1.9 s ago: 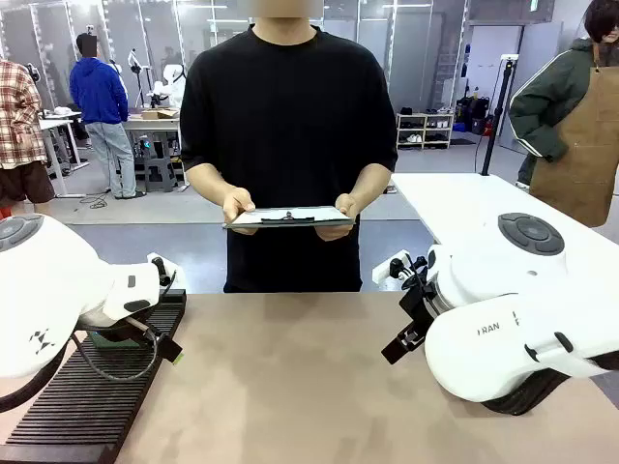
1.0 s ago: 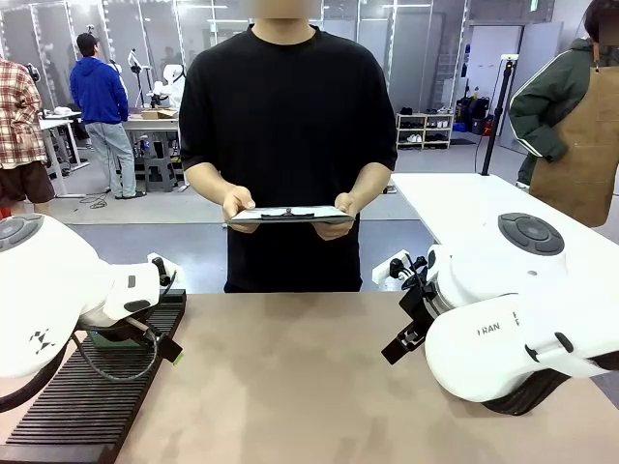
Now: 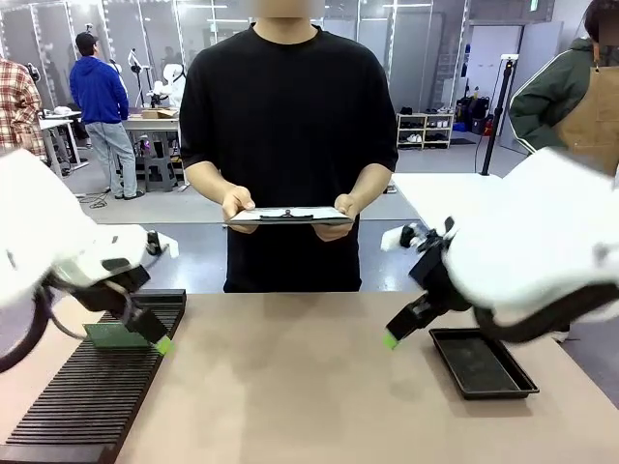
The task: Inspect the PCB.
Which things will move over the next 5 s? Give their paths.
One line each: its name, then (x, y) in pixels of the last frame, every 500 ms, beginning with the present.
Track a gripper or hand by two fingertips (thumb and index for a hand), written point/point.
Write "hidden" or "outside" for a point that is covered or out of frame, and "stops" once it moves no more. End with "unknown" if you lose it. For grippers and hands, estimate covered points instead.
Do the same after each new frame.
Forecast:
clipboard with paper: (288, 216) (290, 216) (291, 217) (296, 216) (299, 216) (299, 216) (299, 216) (299, 217) (300, 217) stops
pink pen: (287, 213) (290, 213) (291, 214) (295, 213) (298, 213) (297, 213) (297, 213) (297, 214) (299, 214) stops
hand on the left: (252, 208)/(253, 223) (254, 209)/(255, 224) (255, 209)/(256, 224) (258, 208)/(259, 224) (260, 206)/(261, 223) (260, 206)/(261, 223) (260, 207)/(261, 224) (260, 207)/(261, 224) (262, 207)/(262, 224) stops
robot's left gripper: (166, 347)/(140, 327) (56, 300)/(47, 301) outside outside outside outside (30, 335)/(28, 305) (36, 336)/(34, 307) (42, 333)/(61, 293) (57, 342)/(84, 305) (81, 340)/(101, 306)
robot's right gripper: (421, 324)/(389, 342) (526, 301)/(508, 299) outside outside outside stops

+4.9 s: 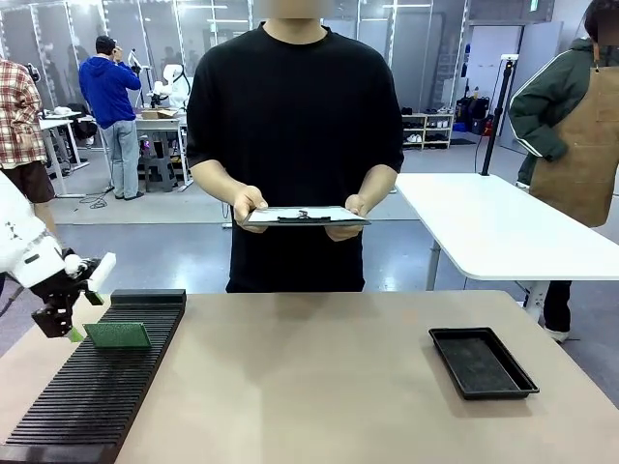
green circuit board: (117, 335) (117, 335) (117, 335) (120, 334) (121, 332) (110, 289) (131, 273) (172, 279) (190, 281) stops
clipboard with paper: (304, 216) (305, 215) (303, 216) (303, 215) (304, 216) (305, 218) (308, 218) (308, 218) (314, 213) stops
hand on the left: (265, 207)/(266, 223) (266, 206)/(267, 222) (264, 206)/(265, 223) (264, 206)/(265, 222) (265, 207)/(266, 224) (266, 208)/(267, 225) (264, 211)/(268, 226) (261, 212)/(268, 227) (262, 211)/(273, 223) (269, 211)/(277, 223) (236, 226)/(254, 234)
hand on the right: (352, 211)/(338, 225) (352, 210)/(338, 224) (351, 211)/(337, 224) (350, 210)/(336, 224) (351, 211)/(337, 225) (354, 213)/(339, 227) (357, 214)/(340, 227) (337, 209)/(334, 226) (333, 205)/(331, 221) (339, 205)/(337, 222) (343, 205)/(344, 226)
robot's left gripper: (77, 340)/(99, 306) (86, 340)/(106, 307) (101, 337)/(104, 332) (103, 341)/(104, 340) (102, 343)/(103, 342) (91, 309)/(92, 308) (126, 300)/(126, 300) (178, 299)/(178, 300) (191, 299)/(191, 300) stops

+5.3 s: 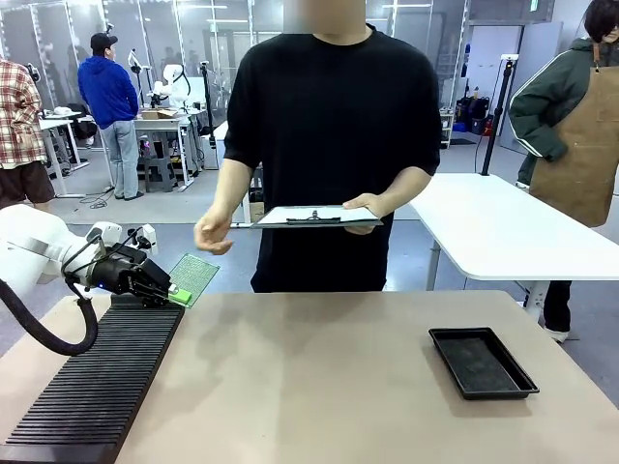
green circuit board: (191, 280) (191, 280) (191, 280) (191, 280) (209, 266) (232, 246) (274, 201) (310, 167) (321, 176) (332, 186) (338, 189)
clipboard with paper: (316, 217) (319, 211) (320, 209) (310, 220) (320, 221) (328, 222) (330, 223) (331, 224) (330, 227) stops
pink pen: (314, 214) (318, 207) (318, 204) (309, 216) (319, 219) (328, 222) (330, 223) (331, 224) (329, 227) stops
hand on the left: (201, 241)/(230, 244) (195, 253)/(215, 253) (190, 263)/(202, 261) (190, 263)/(202, 261) (210, 248)/(213, 251) (232, 229)/(230, 236) (262, 188)/(267, 199) (287, 157)/(298, 170) (297, 166)/(310, 174) (307, 175)/(321, 177) (314, 178)/(326, 180)
hand on the right: (344, 205)/(345, 226) (338, 201)/(335, 220) (332, 198)/(326, 216) (326, 205)/(327, 225) (339, 207)/(342, 226) (351, 208)/(355, 227) (354, 208)/(357, 228) (356, 209)/(360, 229) (355, 211)/(359, 231) stops
robot's left gripper: (191, 300)/(191, 301) (191, 300)/(191, 301) (191, 300)/(191, 301) (191, 300)/(191, 301) (189, 290)/(189, 306) (188, 288)/(188, 307) (185, 284)/(185, 309) (185, 284)/(185, 309) (185, 284)/(185, 309) (184, 283)/(184, 308) (95, 232)/(90, 264)

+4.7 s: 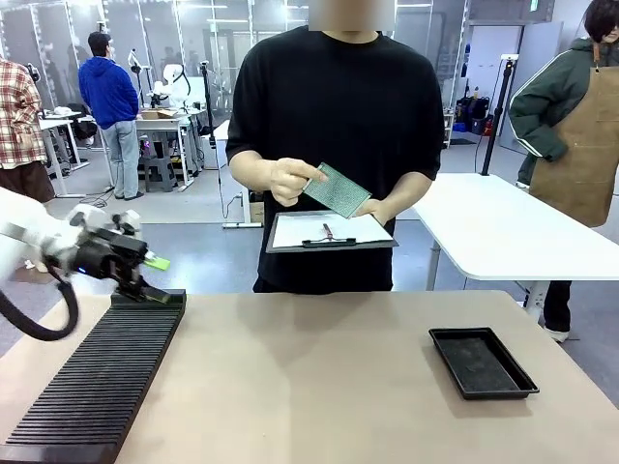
green circuit board: (337, 189) (339, 188) (341, 187) (336, 185) (356, 182) (379, 195) (387, 215) (385, 215) (389, 213) stops
clipboard with paper: (329, 231) (329, 231) (329, 231) (338, 228) (351, 223) (350, 226) (342, 232) (339, 230) (345, 226) (351, 224) (352, 222)
pink pen: (328, 231) (327, 231) (327, 231) (336, 227) (349, 221) (349, 224) (341, 230) hidden hidden hidden hidden
hand on the left: (311, 179)/(326, 179) (315, 177)/(326, 181) (319, 176)/(327, 184) (325, 178)/(333, 187) (343, 178)/(356, 188) (361, 190)/(369, 202) (371, 207)/(371, 220) (371, 208)/(371, 220) (376, 206)/(376, 218) stops
hand on the right: (353, 215)/(359, 233) (351, 214)/(358, 233) (349, 213)/(357, 233) (354, 210)/(363, 231) (365, 209)/(369, 231) (368, 208)/(368, 231) (365, 206)/(363, 230) (365, 205)/(364, 229) (371, 203)/(370, 227) (375, 203)/(374, 225) (376, 202)/(374, 224)
robot's left gripper: (167, 268)/(166, 295) (42, 221)/(33, 252) outside outside stops
robot's right gripper: outside outside outside outside outside outside outside outside outside (598, 293)/(608, 223) (555, 279)/(559, 205)

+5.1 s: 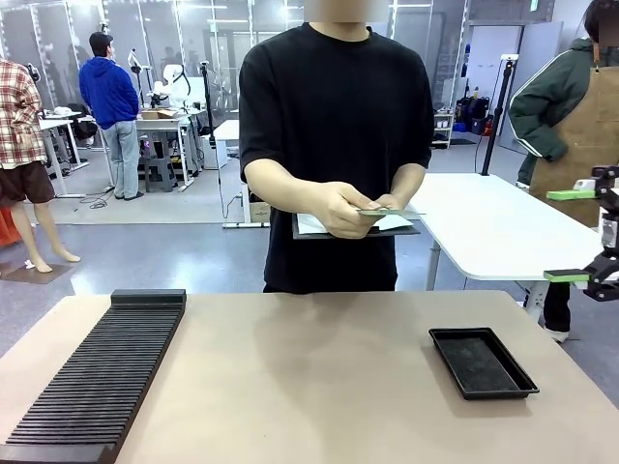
clipboard with paper: (352, 221) (352, 220) (353, 219) (354, 221) (354, 222) (352, 223) (351, 223) (349, 223) (348, 225) (343, 226) (335, 227)
hand on the left: (379, 206)/(377, 218) (376, 202)/(377, 212) (379, 201)/(381, 211) (381, 204)/(381, 214) (381, 205)/(381, 216) (379, 205)/(378, 216) (378, 205)/(376, 217) (376, 205)/(373, 218) (376, 205)/(373, 218) (372, 199)/(374, 223) (351, 177)/(377, 239)
hand on the right: (376, 202)/(374, 223) (376, 202)/(374, 222) (377, 202)/(375, 222) (378, 203)/(376, 224) (378, 203)/(376, 225) (377, 203)/(375, 226) (375, 204)/(374, 226) (373, 204)/(372, 226) (371, 204)/(371, 228) (364, 206)/(366, 230) (353, 209)/(358, 231)
robot's right gripper: (548, 277)/(550, 203) (494, 259)/(490, 189) (436, 239)/(433, 173) (402, 239)/(399, 177) (383, 225)/(382, 201) (375, 214)/(375, 206) (374, 214)/(374, 212) stops

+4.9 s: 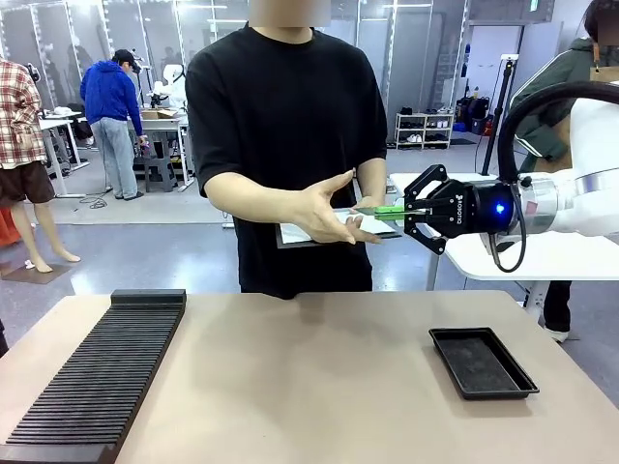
green circuit board: (392, 213) (423, 226) (455, 240) (477, 258) (486, 283) (494, 307) (493, 324) (485, 335) (478, 347) (476, 353) (481, 360)
clipboard with paper: (335, 226) (335, 228) (336, 230) (336, 229) (334, 223) (332, 217) (324, 214) (312, 213) (300, 212) (304, 212) (309, 212)
pink pen: hidden hidden hidden (333, 222) (328, 200) (324, 177) (317, 170) (310, 174) (302, 178) (304, 183) (306, 184)
hand on the left: (352, 173)/(379, 240) (345, 193)/(366, 235) (337, 214)/(353, 231) (327, 212)/(343, 218) (314, 176)/(337, 194) (301, 141)/(330, 170) (298, 138)/(324, 167) (302, 158)/(318, 178) (307, 177)/(311, 189) (308, 180)/(314, 193) (310, 182)/(316, 194)
hand on the right: (352, 209)/(358, 231) (355, 211)/(361, 232) (357, 213)/(364, 233) (359, 213)/(365, 233) (360, 211)/(363, 230) (360, 208)/(361, 227) (353, 206)/(352, 224) (339, 204)/(340, 221) (326, 202)/(327, 218) (328, 202)/(329, 218) (334, 203)/(335, 220)
robot's right gripper: (374, 214)/(374, 212) (374, 214)/(374, 212) (410, 243)/(410, 241) (502, 298)/(501, 297) (498, 341)/(497, 341) (495, 343)/(494, 343) (499, 354)/(498, 354) (492, 360)/(491, 359) (479, 368)/(478, 367) (486, 369)/(465, 360) (502, 368)/(472, 358)

